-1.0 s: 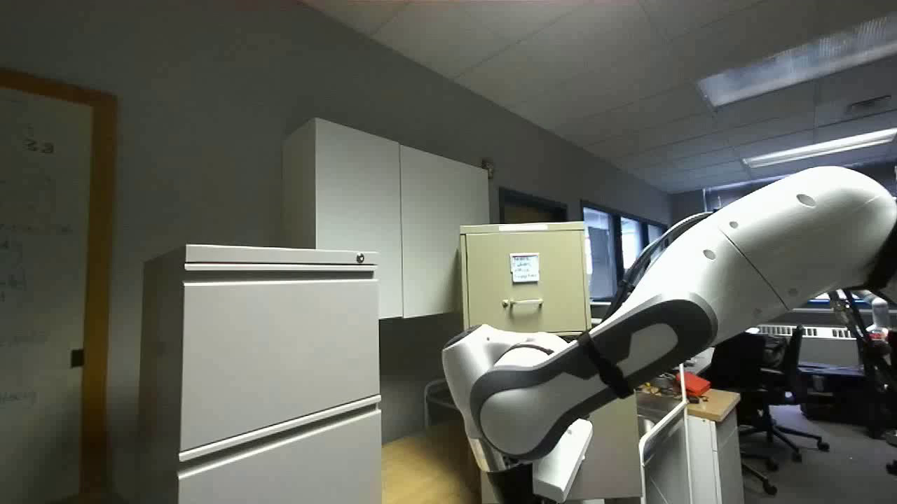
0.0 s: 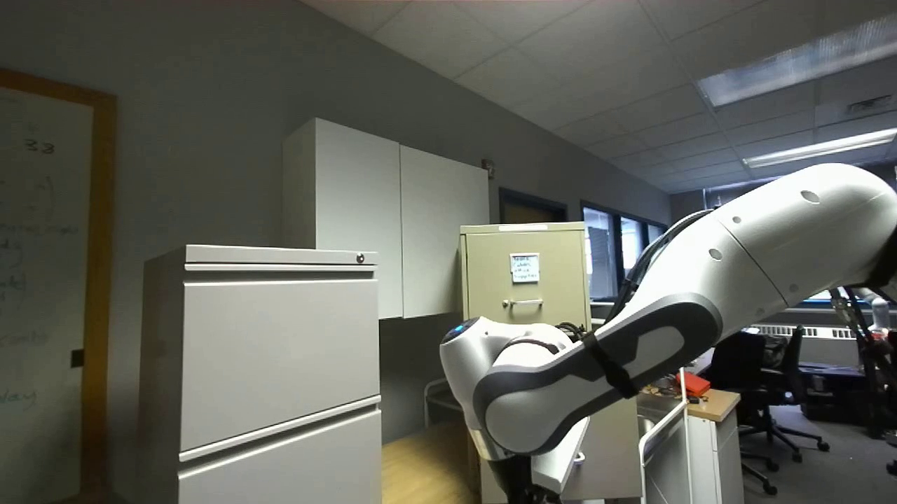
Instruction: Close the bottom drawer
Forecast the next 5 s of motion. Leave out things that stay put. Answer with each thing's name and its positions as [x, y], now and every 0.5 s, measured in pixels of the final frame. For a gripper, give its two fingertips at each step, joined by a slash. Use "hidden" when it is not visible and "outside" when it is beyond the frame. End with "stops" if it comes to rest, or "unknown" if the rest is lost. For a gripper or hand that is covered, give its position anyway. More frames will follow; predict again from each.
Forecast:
beige metal drawer with handle: [559, 427] [559, 427] [559, 427] [551, 418] [541, 403] [536, 397] stops
gripper: outside [548, 458]/[542, 477] [515, 394]/[515, 394] [500, 377]/[500, 377] [517, 356]/[517, 356] [542, 327]/[542, 327] [542, 321]/[542, 322] [488, 320]/[488, 321] [470, 381]/[470, 381] [494, 403]/[494, 403] [507, 384]/[507, 385]

